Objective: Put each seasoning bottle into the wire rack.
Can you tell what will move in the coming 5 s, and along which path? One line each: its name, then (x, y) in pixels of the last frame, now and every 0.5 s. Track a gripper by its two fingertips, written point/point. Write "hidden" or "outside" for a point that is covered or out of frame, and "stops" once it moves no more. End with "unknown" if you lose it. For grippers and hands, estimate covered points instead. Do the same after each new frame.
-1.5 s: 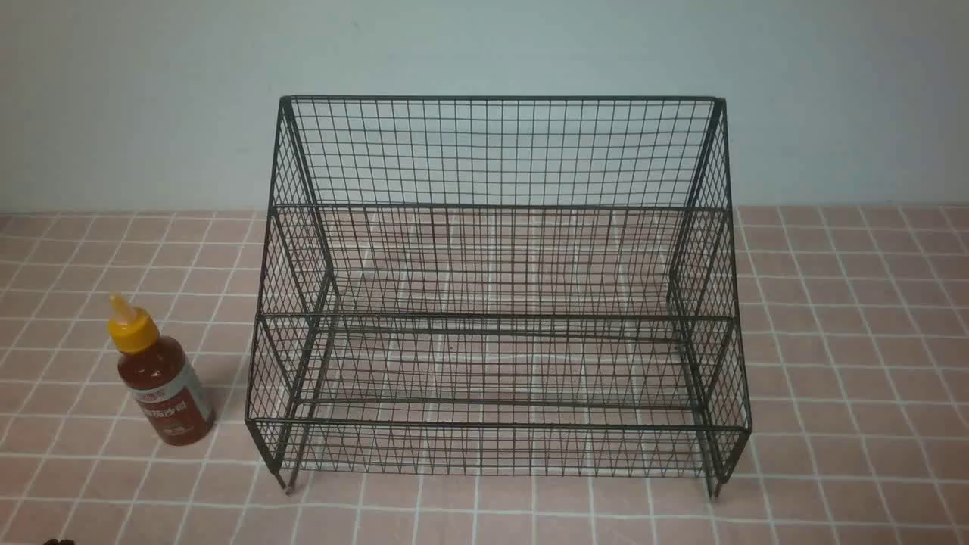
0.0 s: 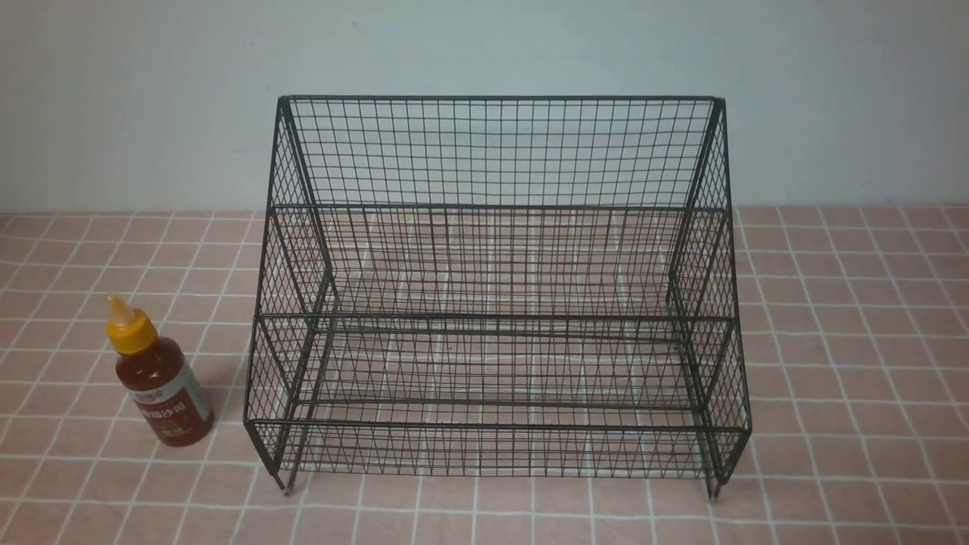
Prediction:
red sauce bottle with yellow cap: (160, 378) (160, 378) (160, 378) (160, 378) (160, 378) (156, 378) (135, 378) (152, 277) (242, 275) (310, 346) (340, 380)
robot's left gripper: outside outside outside (52, 278)/(56, 278) (69, 297)/(142, 303) (100, 336)/(177, 343) (112, 350)/(150, 354) (24, 193)/(74, 197) (239, 243)/(285, 251) (305, 312)/(345, 324) (326, 344)/(364, 357)

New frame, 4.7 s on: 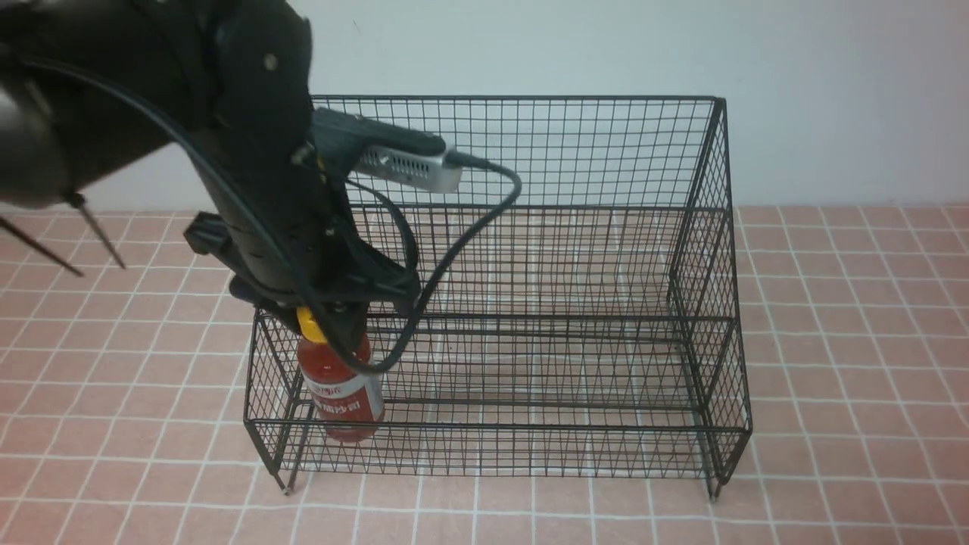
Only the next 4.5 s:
robot's left gripper: (316, 329)/(354, 341) (312, 331)/(364, 350) (329, 258)/(355, 266) (150, 126)/(150, 126) outside outside (3, 527)/(3, 527) outside stops

